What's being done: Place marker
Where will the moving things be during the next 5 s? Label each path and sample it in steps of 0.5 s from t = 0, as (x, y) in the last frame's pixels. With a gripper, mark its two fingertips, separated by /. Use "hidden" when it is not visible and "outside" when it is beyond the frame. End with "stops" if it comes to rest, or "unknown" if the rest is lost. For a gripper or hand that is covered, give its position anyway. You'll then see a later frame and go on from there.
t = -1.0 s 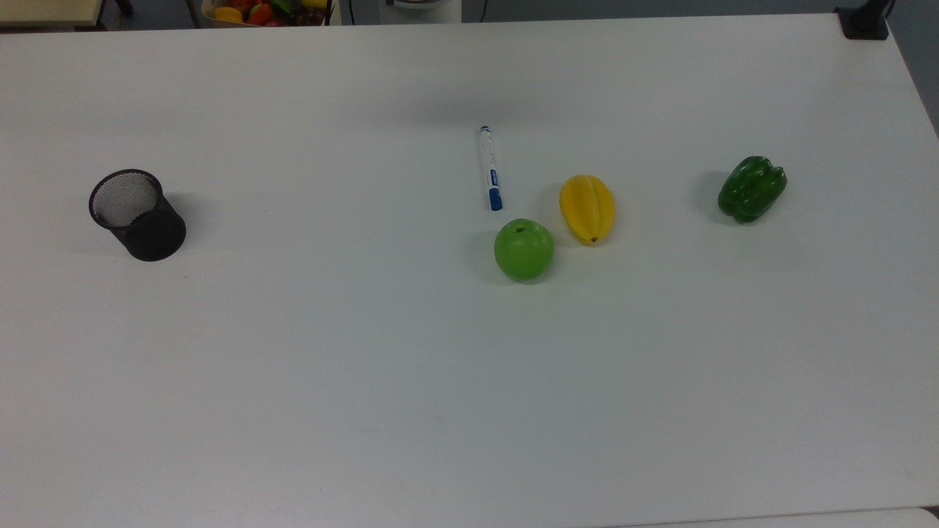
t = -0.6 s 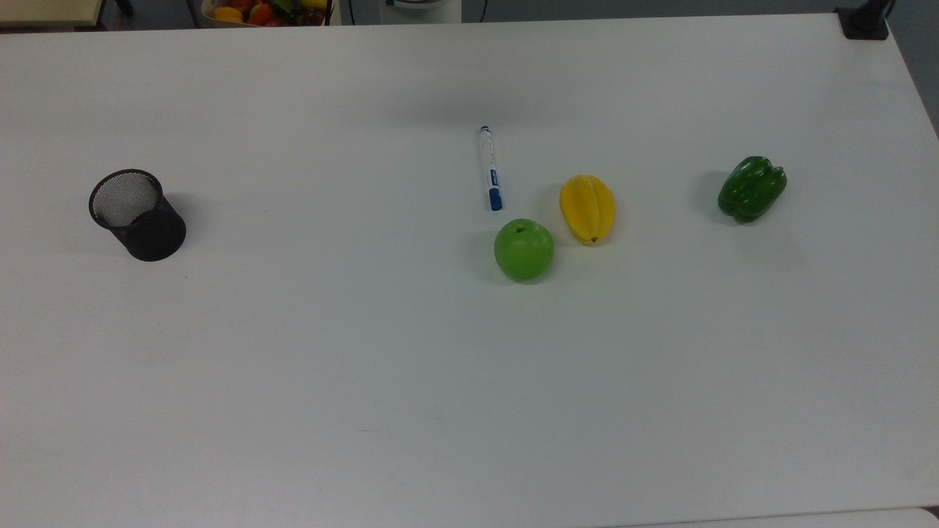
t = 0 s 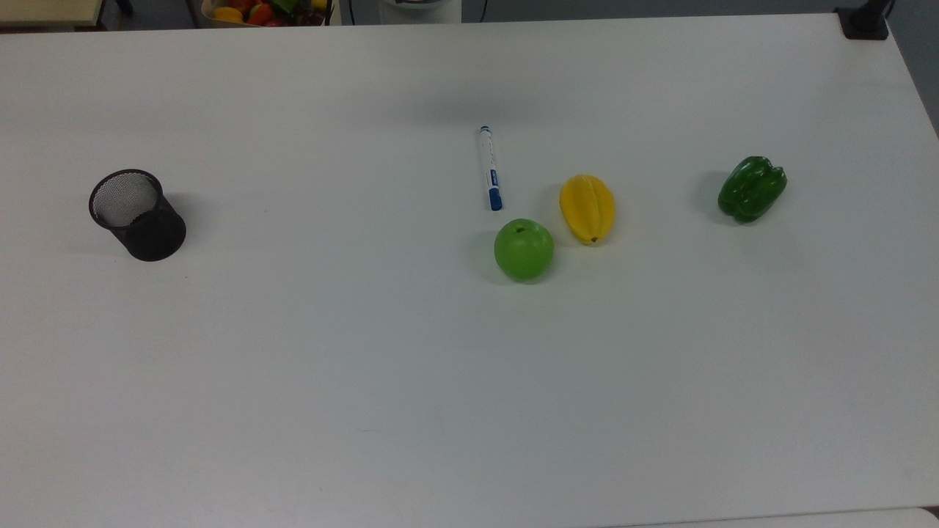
white marker with blue cap: (490, 169) (490, 169) (490, 169) (490, 169) (490, 169) (490, 169) (490, 169) (484, 167) (452, 101) (394, 20) (261, 2)
black two-finger gripper: outside outside (417, 67)/(491, 54) (454, 128)/(520, 118) (461, 169)/(509, 163) (476, 175)/(508, 171) (483, 176)/(496, 175) (477, 173)/(492, 172) (444, 108)/(461, 108) (384, 29)/(404, 29) outside

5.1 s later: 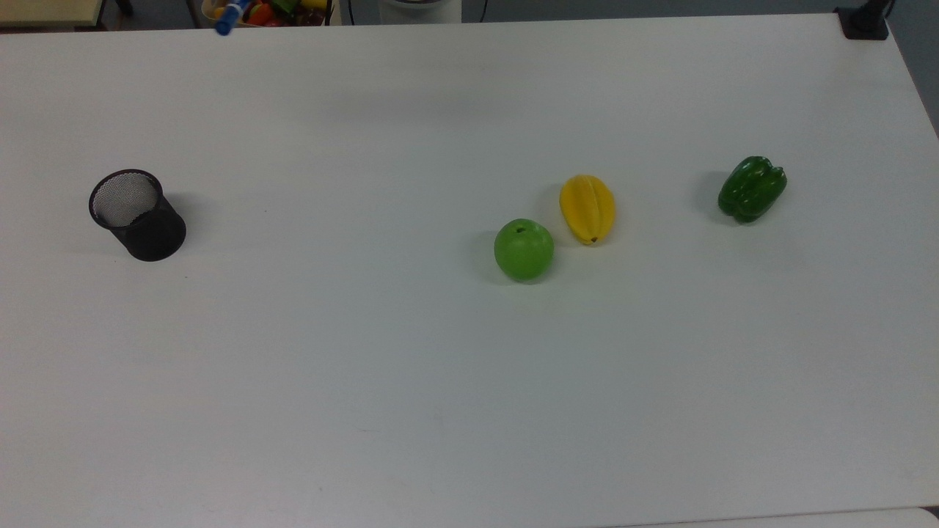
white marker with blue cap: (245, 0) (145, 32) (92, 89) (60, 142) (59, 177) (80, 197) (101, 207) (120, 214) stops
black two-finger gripper: outside (138, 28)/(156, 35) (85, 87)/(102, 93) (53, 139)/(70, 145) (53, 174)/(68, 181) (75, 194)/(89, 201) (83, 199)/(103, 209) (82, 199)/(110, 212) (76, 182)/(124, 205) (77, 134)/(145, 162) (135, 70)/(207, 97)

